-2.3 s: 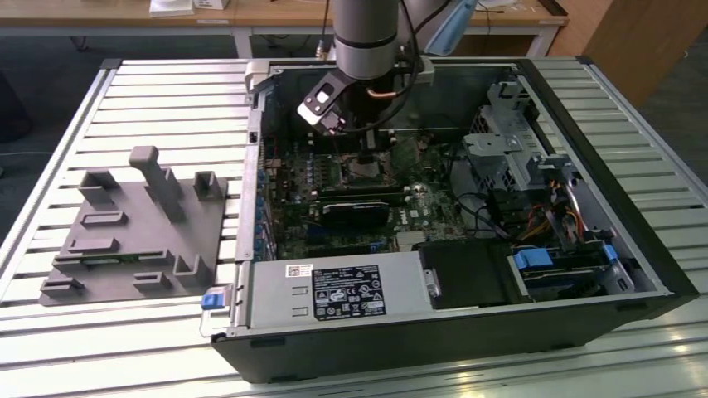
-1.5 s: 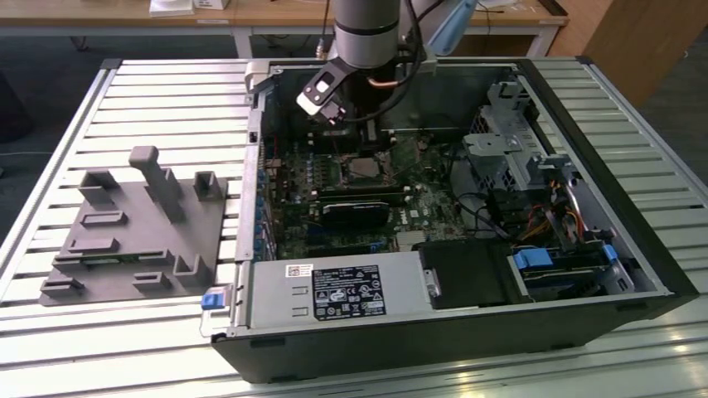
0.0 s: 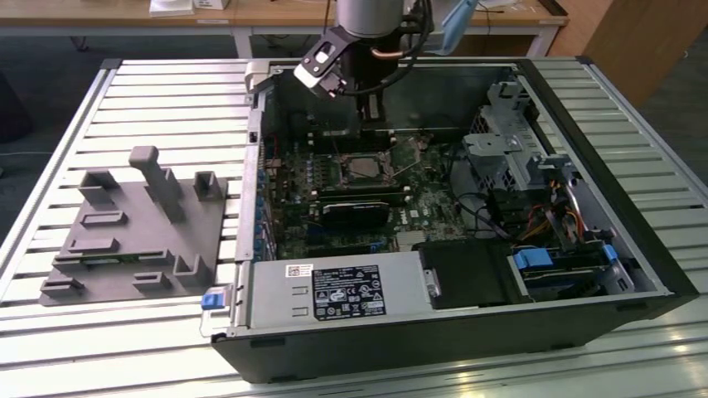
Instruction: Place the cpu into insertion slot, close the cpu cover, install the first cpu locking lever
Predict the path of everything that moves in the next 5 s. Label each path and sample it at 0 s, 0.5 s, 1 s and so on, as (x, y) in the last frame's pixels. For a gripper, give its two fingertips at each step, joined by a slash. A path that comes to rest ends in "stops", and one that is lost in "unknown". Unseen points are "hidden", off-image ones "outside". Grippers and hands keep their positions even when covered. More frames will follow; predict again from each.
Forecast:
gripper: (366, 145)/(366, 145) (366, 147)/(366, 147) (372, 147)/(372, 147) (380, 146)/(380, 146) (386, 147)/(386, 147) (392, 148)/(392, 148) (396, 148)/(396, 148) (398, 149)/(398, 149) (403, 150)/(403, 149) (408, 150)/(408, 149) (413, 150)/(413, 149)

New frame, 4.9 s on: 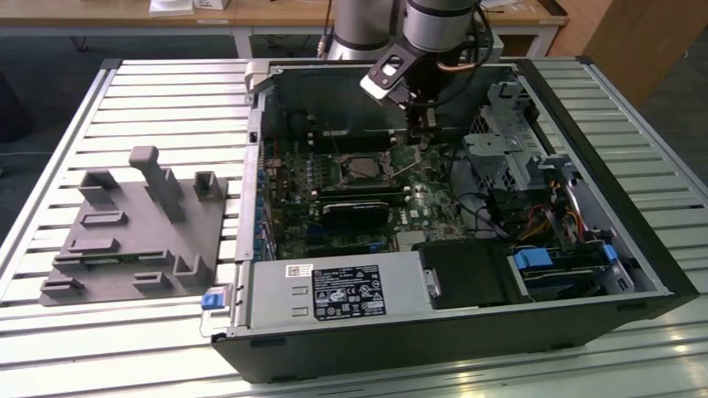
gripper: (412, 150)/(412, 149) (416, 149)/(416, 149) (420, 149)/(420, 149) (423, 149)/(422, 149) (425, 149)/(425, 149) (427, 149)/(427, 149) (428, 151)/(428, 150) (429, 153)/(429, 152) (428, 155)/(428, 154) (424, 155)/(424, 155) (418, 155)/(418, 155)

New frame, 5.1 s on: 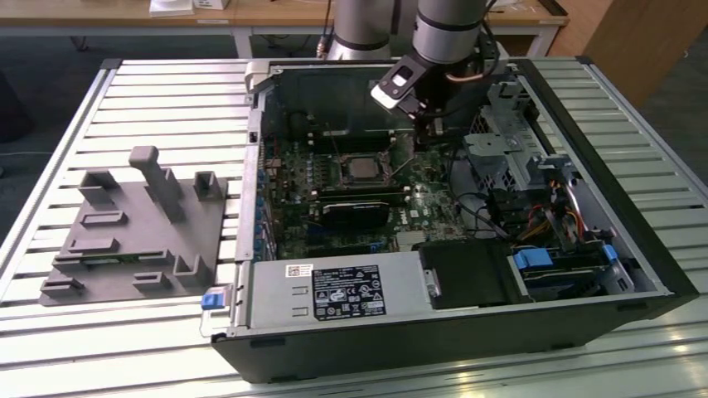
metal CPU locking lever: (406, 163) (400, 161) (395, 160) (390, 159) (388, 159) (386, 159) (382, 160) (379, 161) (377, 162) (373, 164) (370, 167)
gripper: (417, 155)/(417, 155) (413, 155)/(413, 154) (406, 155)/(405, 155) (399, 155)/(398, 155) (394, 156)/(394, 155) (393, 156)/(393, 156) (388, 158)/(388, 158) (381, 160)/(381, 159) (377, 162)/(377, 162) (371, 164)/(371, 164) (365, 166)/(365, 165)

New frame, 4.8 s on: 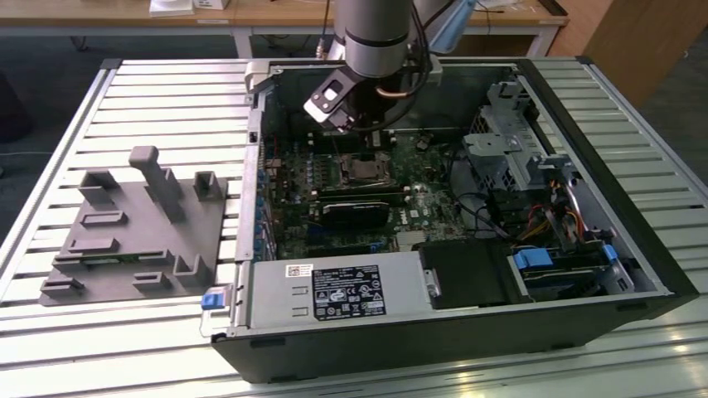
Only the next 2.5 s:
gripper: (367, 165)/(367, 165) (362, 167)/(362, 166) (357, 168)/(357, 168) (354, 170)/(354, 169) stops

